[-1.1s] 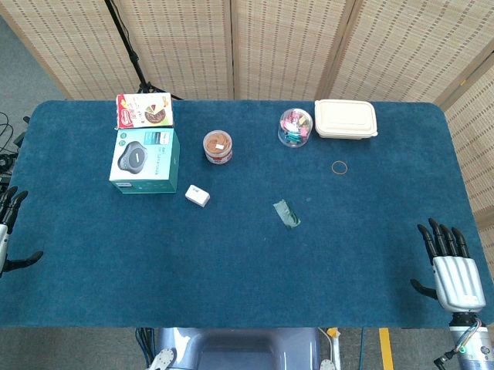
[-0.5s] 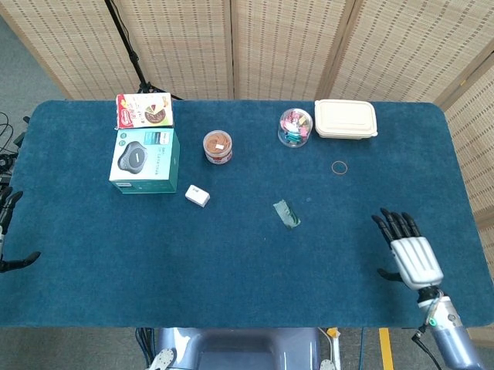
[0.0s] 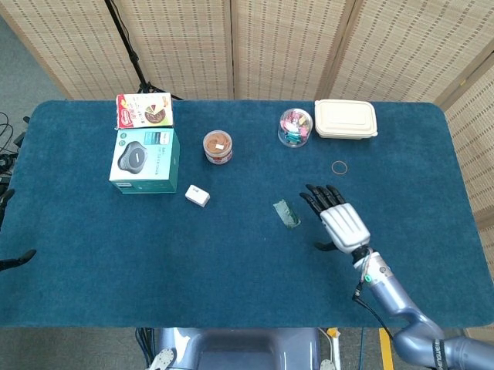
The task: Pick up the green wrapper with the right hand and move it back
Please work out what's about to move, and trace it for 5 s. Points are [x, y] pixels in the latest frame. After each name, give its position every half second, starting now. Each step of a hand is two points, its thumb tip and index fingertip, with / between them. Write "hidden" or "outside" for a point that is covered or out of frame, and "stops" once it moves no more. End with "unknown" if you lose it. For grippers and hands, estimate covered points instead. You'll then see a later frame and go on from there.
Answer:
right robot hand: [315, 245]/[301, 194] [297, 237]/[280, 192] [287, 234]/[271, 191] [285, 230]/[268, 189] [288, 227]/[273, 188] [291, 224]/[278, 188] [293, 221]/[283, 195] [293, 220]/[286, 203] [292, 219]/[287, 209] stops

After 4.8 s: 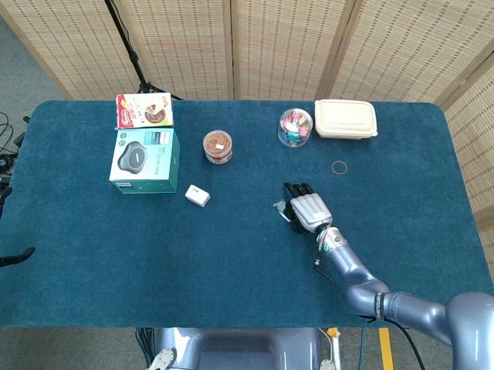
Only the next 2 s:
green wrapper: [286, 212] [286, 211] [289, 202] [303, 185] [324, 208]
right robot hand: [291, 218]/[286, 213] [291, 217]/[287, 212] [299, 203]/[298, 197] [313, 184]/[313, 168] [334, 202]/[335, 147]

